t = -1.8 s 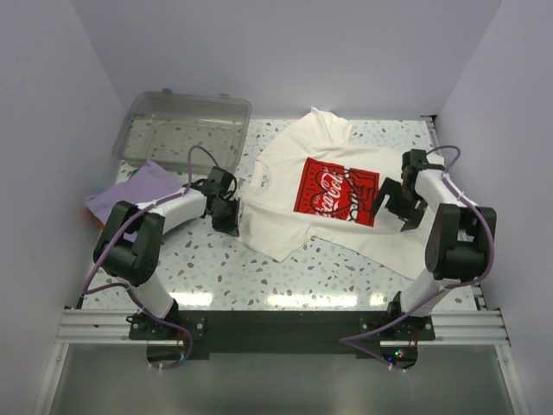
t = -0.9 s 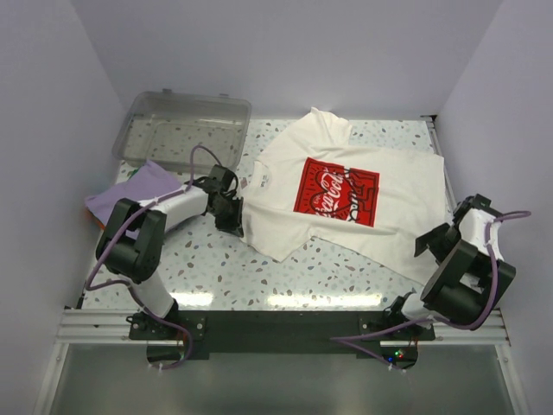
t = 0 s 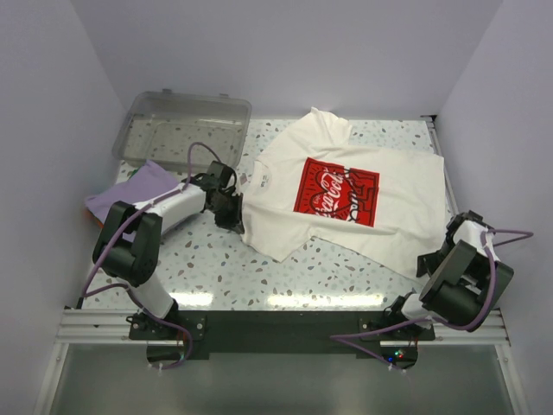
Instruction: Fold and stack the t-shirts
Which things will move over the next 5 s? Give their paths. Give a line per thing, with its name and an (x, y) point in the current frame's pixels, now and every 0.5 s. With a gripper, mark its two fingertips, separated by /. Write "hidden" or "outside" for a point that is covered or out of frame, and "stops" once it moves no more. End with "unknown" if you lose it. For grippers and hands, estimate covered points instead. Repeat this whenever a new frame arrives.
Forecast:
white t-shirt with red Coca-Cola print: (342, 195) (341, 195) (340, 196) (340, 196) (337, 202) (336, 205) (338, 201) (342, 191) (346, 185) stops
robot's left gripper: (243, 232)/(243, 232) (240, 231)/(240, 231) (240, 232)/(240, 232) (239, 229)/(239, 229) (236, 260)/(236, 260) (237, 271)/(237, 271) (250, 221)/(250, 221) (267, 172)/(267, 172) (279, 149)/(279, 149) (285, 142)/(285, 142) (290, 136)/(290, 136)
robot's right gripper: (420, 277)/(428, 295) (425, 279)/(429, 288) (430, 279)/(430, 279) (437, 263)/(437, 263) (433, 266)/(433, 266) (431, 266)/(431, 266) (437, 261)/(437, 261) (444, 248)/(444, 248) (446, 243)/(446, 243) (445, 239)/(445, 239) (444, 236)/(444, 236)

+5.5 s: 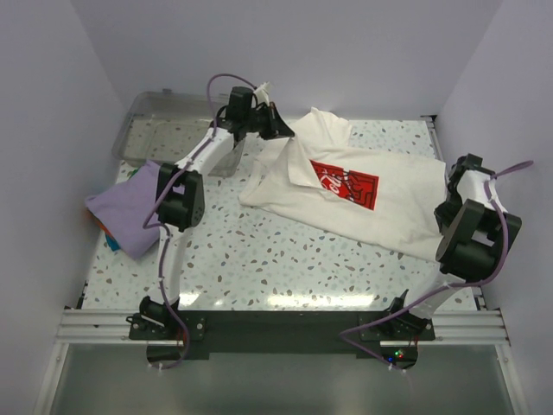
robot's left gripper: (294, 133)/(294, 133) (292, 133)/(299, 130) (279, 148)/(290, 145) (253, 186)/(266, 185) (245, 192)/(259, 193) (251, 190)/(260, 190) (255, 193)/(257, 193) (261, 185)/(261, 185) (262, 180)/(262, 180) (251, 187)/(257, 187) (257, 177)/(268, 178)
robot's right gripper: (444, 233)/(444, 233) (439, 226)/(443, 231) (429, 204)/(443, 220) (403, 238)/(417, 252) (400, 244)/(413, 256) (400, 244)/(413, 255) (400, 244)/(413, 255) (400, 244)/(413, 256) (400, 244)/(413, 256) (400, 244)/(414, 256) (403, 240)/(417, 252)

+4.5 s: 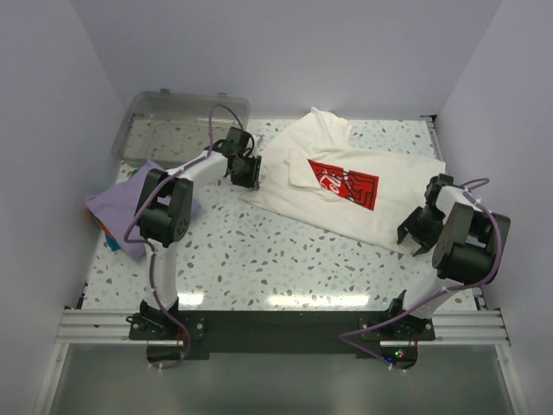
white t-shirt with red Coca-Cola print: (347, 184) (347, 184) (347, 184) (341, 191) (335, 200) (329, 210) stops
robot's left gripper: (250, 186)/(258, 187) (257, 178)/(268, 179) (254, 200)/(265, 201) (243, 221)/(254, 221) (233, 245)/(246, 243) (256, 210)/(269, 209) (263, 219)/(277, 216) (270, 220)/(284, 218) (291, 210)/(291, 210) (303, 202)/(303, 202) (313, 194)/(313, 194)
robot's right gripper: (400, 244)/(414, 255) (402, 240)/(417, 251) (396, 237)/(410, 248) (395, 246)/(409, 257) (394, 259)/(409, 270) (396, 244)/(410, 256) (392, 238)/(405, 250) stops

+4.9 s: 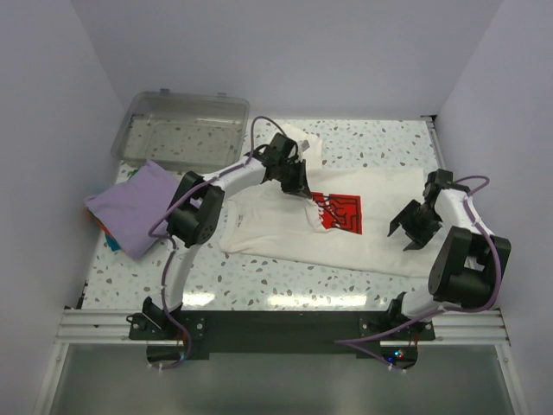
white t-shirt with red Coca-Cola print: (329, 210) (329, 210) (329, 210) (329, 211) (326, 215) (323, 224) (321, 236) (321, 242) stops
robot's left gripper: (312, 196)/(312, 196) (318, 194)/(318, 194) (315, 183)/(327, 180) (280, 204)/(295, 205) (261, 227)/(276, 228) (257, 245)/(272, 245) (261, 263)/(276, 264) (259, 271)/(275, 272) (266, 238)/(286, 241) (263, 205)/(284, 205) (260, 200)/(281, 200)
robot's right gripper: (390, 236)/(403, 249) (389, 237)/(403, 250) (390, 238)/(404, 250) (396, 230)/(411, 241) (388, 245)/(403, 255) (386, 253)/(401, 264) (390, 262)/(406, 279) (392, 261)/(407, 279) (409, 233)/(423, 250) (401, 188)/(418, 200) (404, 181)/(416, 189)

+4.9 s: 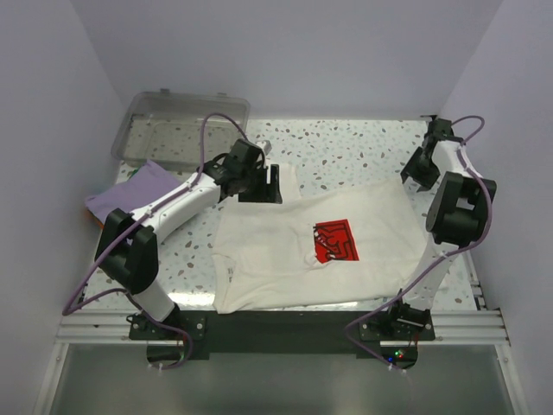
white t-shirt with red Coca-Cola print: (321, 243) (321, 243) (321, 243) (322, 243) (328, 242) (333, 241) (333, 241) (333, 241) (332, 240) (332, 239) (330, 228)
robot's left gripper: (260, 200)/(281, 200) (261, 199)/(281, 199) (261, 200)/(281, 199) (262, 199)/(282, 198) (269, 168)/(289, 170) (254, 154)/(271, 156) (261, 153)/(274, 155) (263, 151)/(274, 153) (268, 151)/(271, 151) (271, 149)/(271, 149) (273, 126)/(273, 126)
robot's right gripper: (405, 182)/(417, 190) (399, 175)/(409, 181) (397, 176)/(402, 179) (404, 182)/(404, 182) (422, 194)/(422, 194) (433, 202)/(433, 202) (433, 202)/(433, 202) (431, 202)/(431, 202) (430, 203)/(430, 203) (426, 200)/(426, 200) (428, 176)/(428, 176)

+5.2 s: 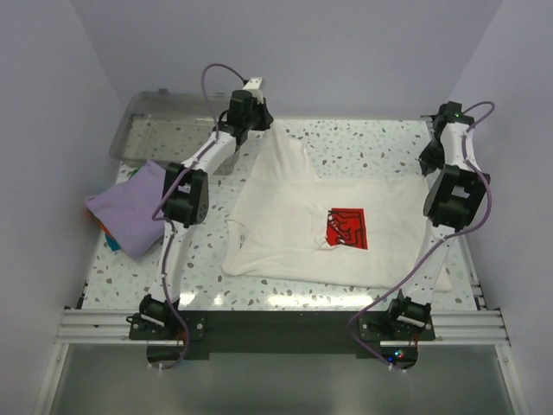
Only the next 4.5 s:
white t-shirt with red Coca-Cola print: (328, 221) (326, 217) (326, 221) (329, 236) stops
robot's left gripper: (272, 117)/(272, 117) (272, 120)/(272, 120) (257, 135)/(257, 135) (250, 188)/(250, 188) (246, 220)/(246, 220) (248, 238)/(248, 238) (247, 255)/(251, 256) (245, 236)/(257, 237) (253, 206)/(265, 204) (252, 213)/(265, 210)
robot's right gripper: (426, 174)/(426, 174) (423, 174)/(423, 174) (429, 192)/(429, 192) (438, 215)/(438, 215) (435, 233)/(435, 233) (434, 240)/(434, 240) (433, 248)/(433, 248) (428, 225)/(444, 236) (387, 219)/(403, 229) (385, 231)/(401, 241)

